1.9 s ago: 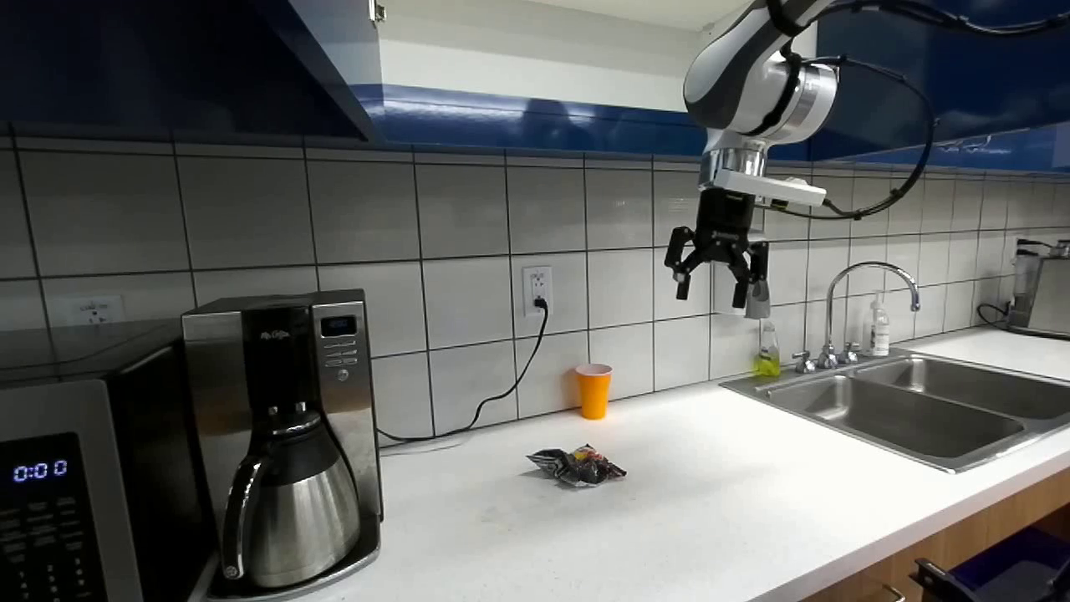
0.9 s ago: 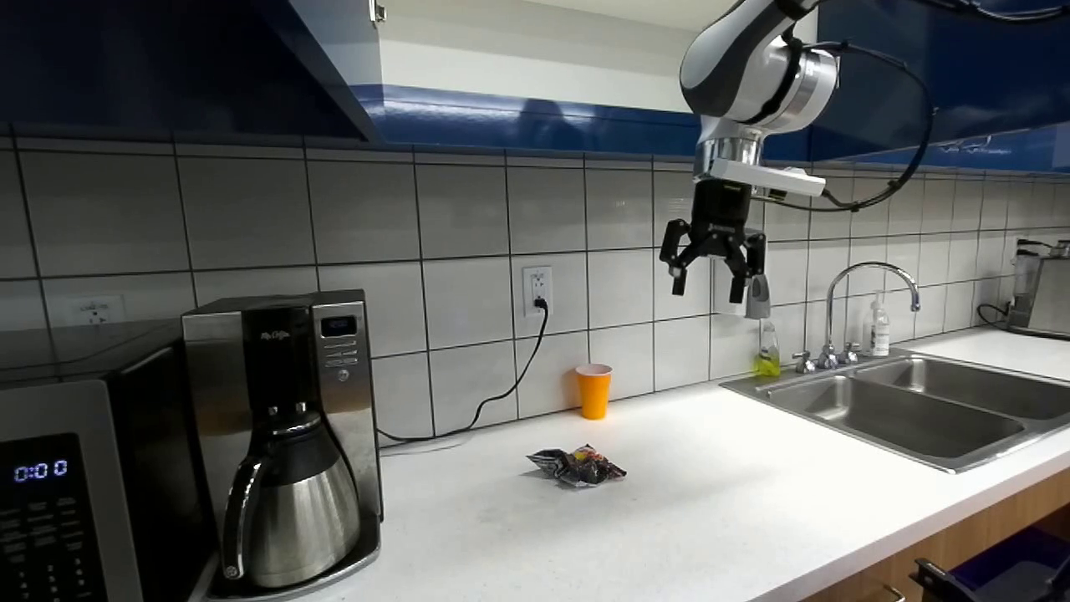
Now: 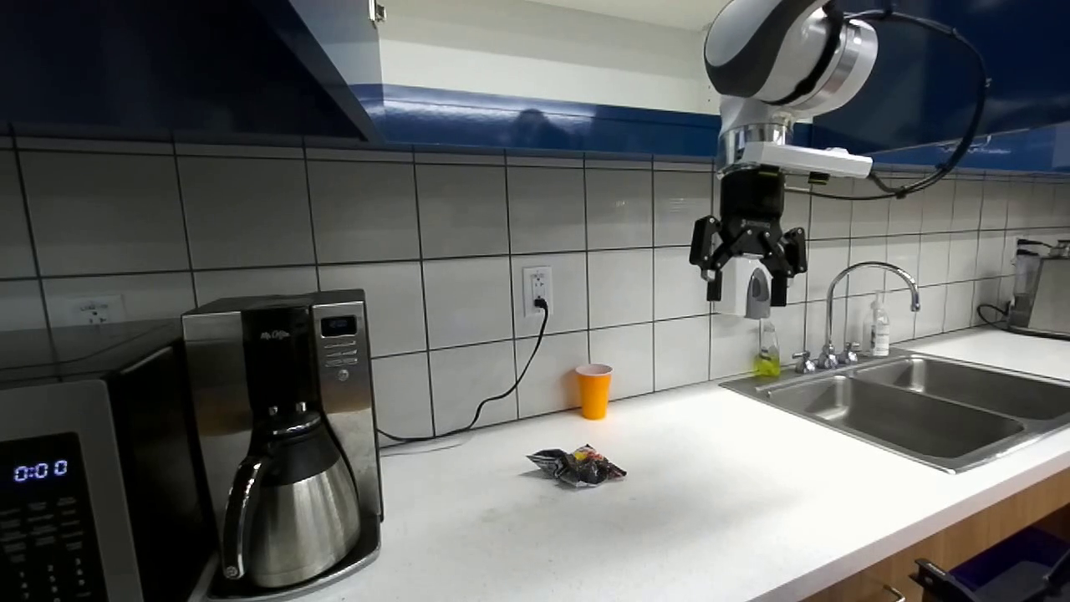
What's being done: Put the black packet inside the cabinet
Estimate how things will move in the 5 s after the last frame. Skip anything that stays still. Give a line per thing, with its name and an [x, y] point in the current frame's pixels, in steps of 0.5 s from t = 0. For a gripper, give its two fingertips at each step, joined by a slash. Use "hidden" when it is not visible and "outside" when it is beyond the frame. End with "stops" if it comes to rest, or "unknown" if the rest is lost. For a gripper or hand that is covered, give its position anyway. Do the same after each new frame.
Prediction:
gripper: [774, 306]/[717, 302] [780, 345]/[726, 344] [761, 379]/[714, 382] [731, 410]/[690, 416] [686, 419]/[651, 426] [653, 425]/[620, 433] [635, 434]/[603, 442] [631, 442]/[600, 451] [621, 441]/[591, 452] [613, 444]/[584, 454] [611, 450]/[582, 460]

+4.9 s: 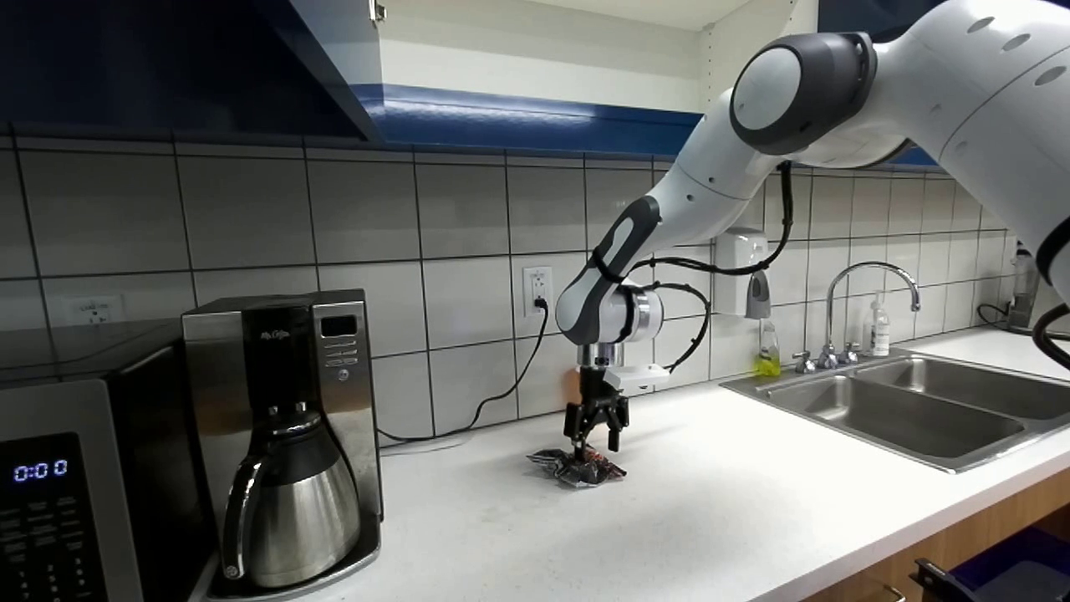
black snack packet: [578, 467] [578, 466] [578, 463] [578, 460] [581, 457] [582, 441] [583, 428] [589, 422] [596, 416] [603, 411] [614, 411]
gripper: [611, 450]/[582, 460] [609, 451]/[581, 461] [600, 457]/[588, 462] [595, 457]/[593, 458] [598, 455]/[597, 456] [597, 441]/[596, 441] [597, 430]/[596, 430] [605, 423]/[604, 423] [612, 413]/[610, 413] [621, 412]/[619, 412] [633, 412]/[631, 412]

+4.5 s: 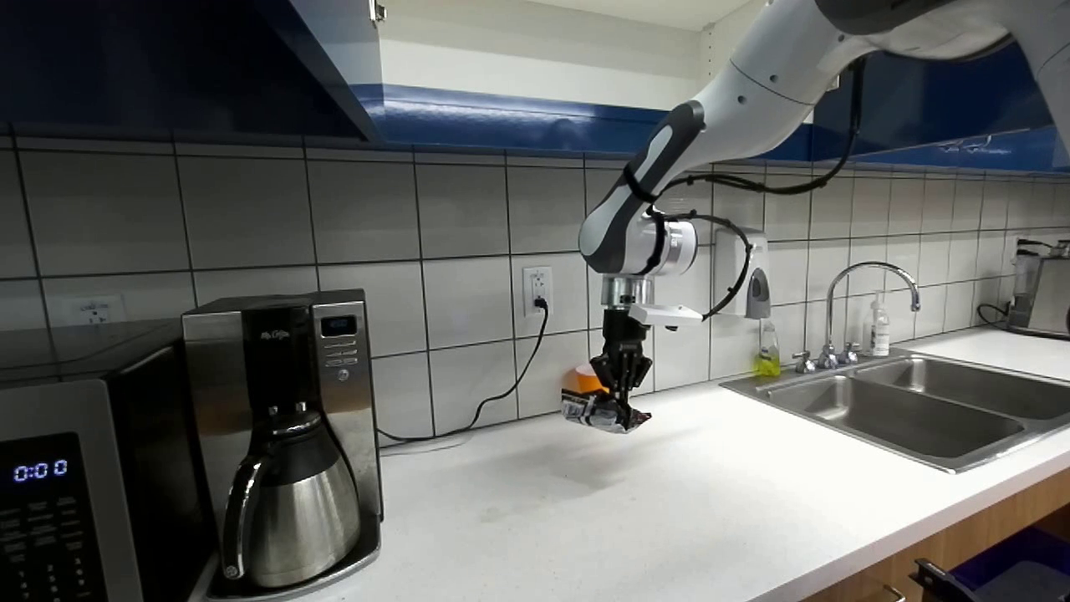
black snack packet: [602, 411] [613, 411] [624, 410] [642, 407] [663, 399] [672, 381] [676, 359] [680, 334] [684, 301] [684, 268] [681, 237]
gripper: [621, 412]/[619, 412] [632, 412]/[630, 412] [643, 412]/[641, 412] [662, 411]/[660, 411] [685, 404]/[683, 404] [695, 382]/[692, 382] [699, 363]/[697, 363] [701, 339]/[699, 339] [709, 307]/[707, 307] [707, 268]/[704, 268] [704, 244]/[701, 243]

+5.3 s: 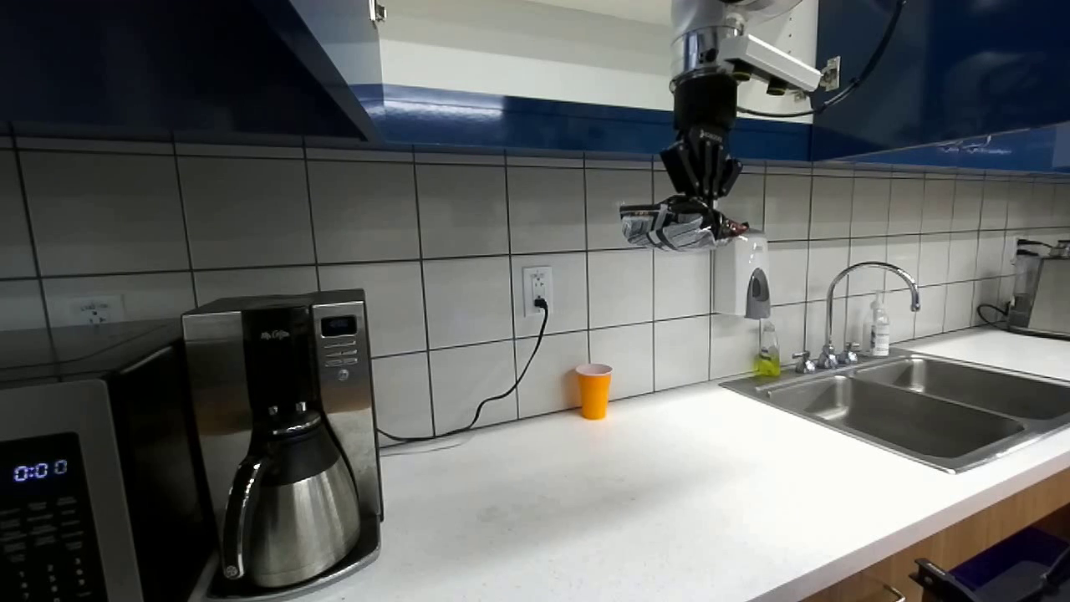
black snack packet: [679, 224] [675, 202] [665, 172] [655, 147] [647, 118] [640, 82] [634, 70] [623, 74] [613, 74] [606, 72] [602, 82]
gripper: [702, 230]/[700, 229] [697, 209]/[694, 208] [687, 178]/[684, 177] [677, 154]/[675, 154] [670, 119]/[667, 118] [660, 85]/[657, 85] [655, 74]/[653, 73] [645, 78]/[643, 78] [632, 79]/[630, 79] [624, 77]/[622, 76] [619, 89]/[617, 88]

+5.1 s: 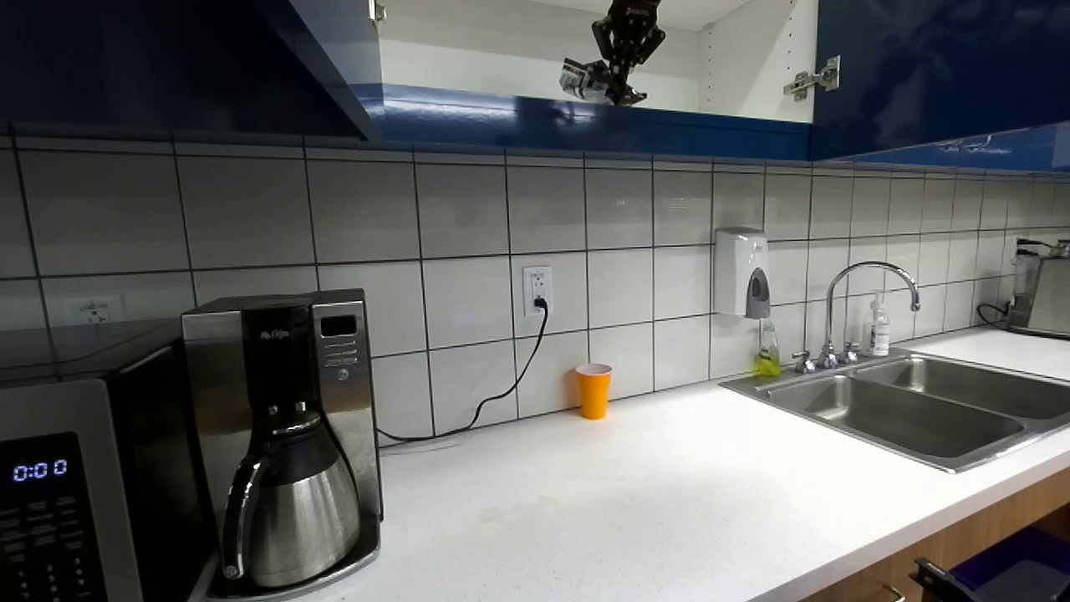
gripper: [619, 89]/[617, 89] [616, 95]/[614, 95] [619, 100]/[614, 100] [634, 100]/[606, 100] [641, 95]/[602, 95] [641, 92]/[602, 92] [642, 83]/[603, 83] [644, 69]/[603, 67] [646, 64]/[605, 62] [655, 63]/[613, 59] [676, 69]/[632, 64]

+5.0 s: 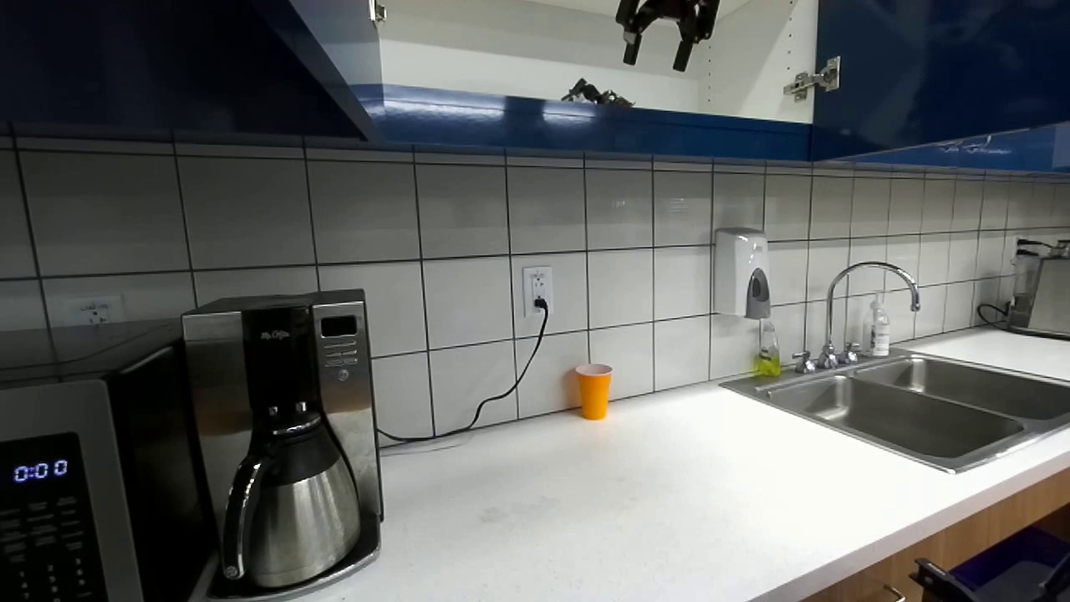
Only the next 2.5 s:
gripper: [676, 69]/[632, 64] [695, 81]/[649, 73] [707, 121]/[661, 111] [714, 162]/[666, 149] [729, 196]/[679, 182] [737, 215]/[687, 202]

